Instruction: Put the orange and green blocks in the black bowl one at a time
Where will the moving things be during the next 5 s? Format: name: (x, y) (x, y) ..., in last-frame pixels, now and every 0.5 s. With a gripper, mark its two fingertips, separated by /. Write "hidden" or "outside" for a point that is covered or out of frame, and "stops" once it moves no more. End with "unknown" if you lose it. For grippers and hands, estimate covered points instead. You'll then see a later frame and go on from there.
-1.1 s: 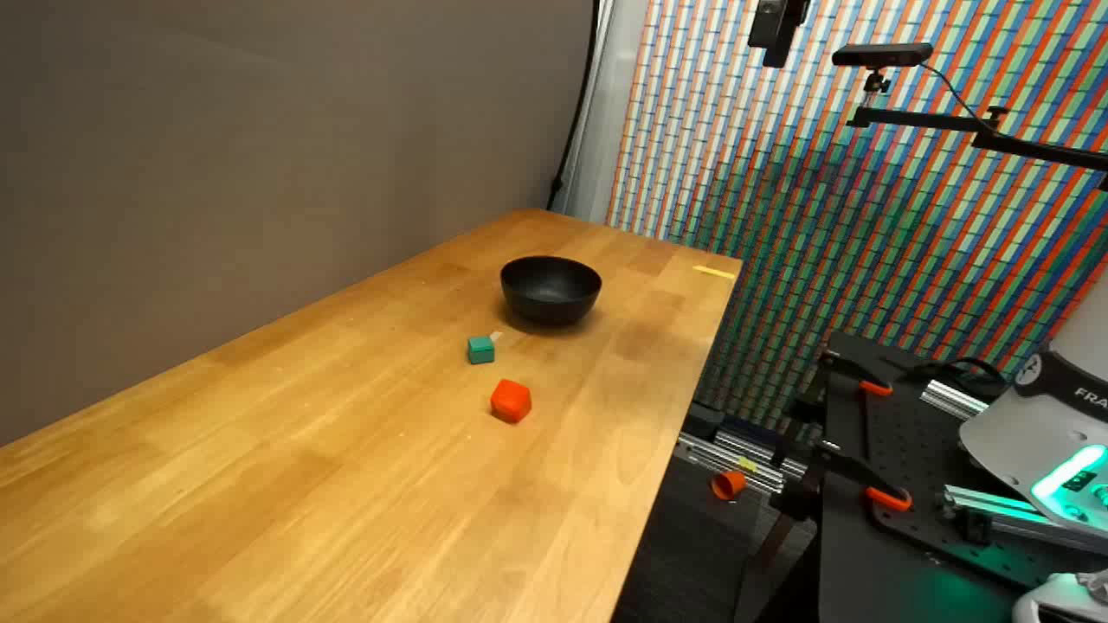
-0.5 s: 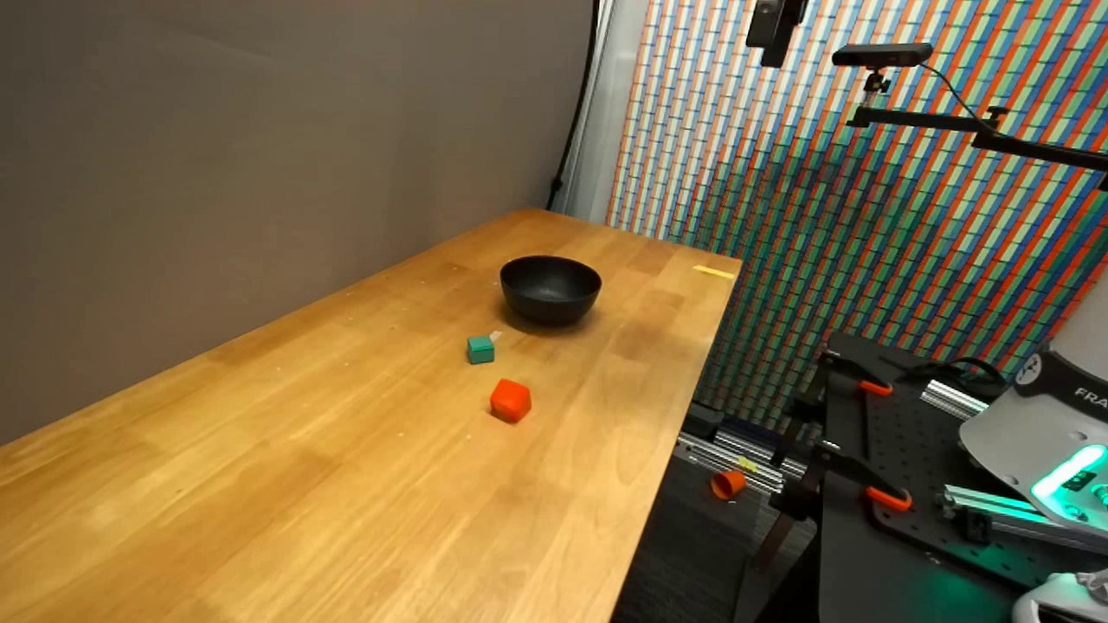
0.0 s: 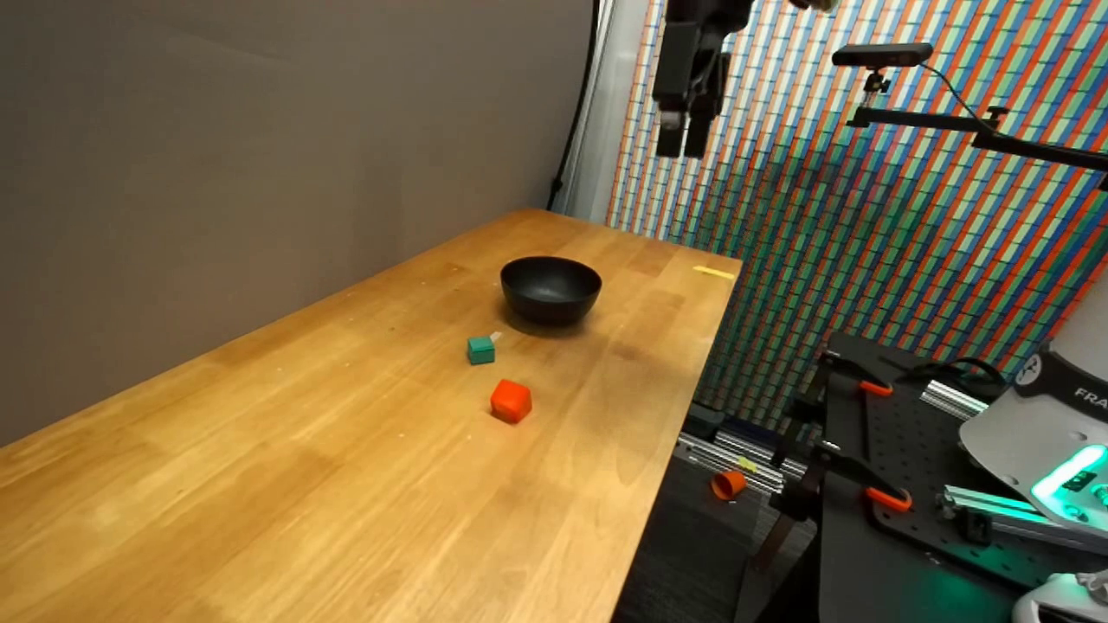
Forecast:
orange block: (511, 401) (511, 401) (511, 401) (511, 401) (516, 398) (522, 393) (563, 331) (606, 253) (581, 243) (544, 291) (544, 292)
gripper: (691, 158)/(667, 159) (622, 240)/(590, 258) (592, 301)/(557, 331) (562, 347)/(528, 385) (532, 366)/(503, 413) (519, 366)/(498, 406) (596, 356)/(585, 376) (619, 236)/(606, 252) (598, 242)/(582, 254) (574, 274)/(542, 296) (526, 279)/(478, 299)

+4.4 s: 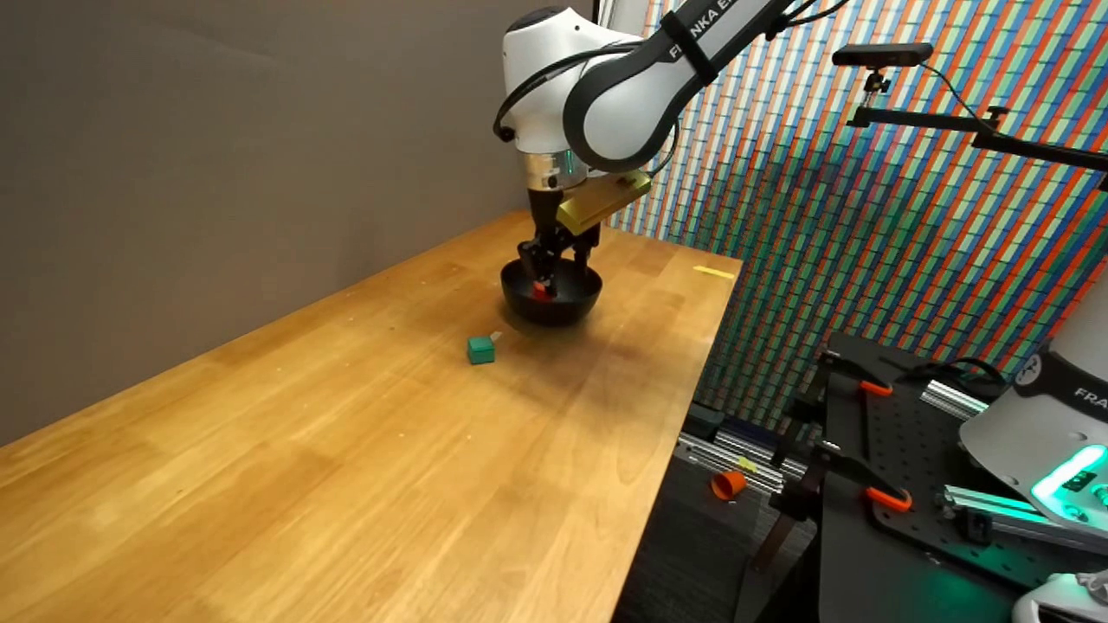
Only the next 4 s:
green block: (481, 350) (481, 350) (481, 350) (481, 350) (481, 350) (486, 312) (522, 248) hidden hidden
gripper: (579, 274)/(553, 293) (534, 275)/(488, 296) (520, 313)/(467, 333) (512, 339)/(459, 358) (497, 344)/(465, 355) (494, 320)/(472, 327) (529, 239)/(510, 248) (566, 226)/(527, 247) (594, 189)/(550, 207)

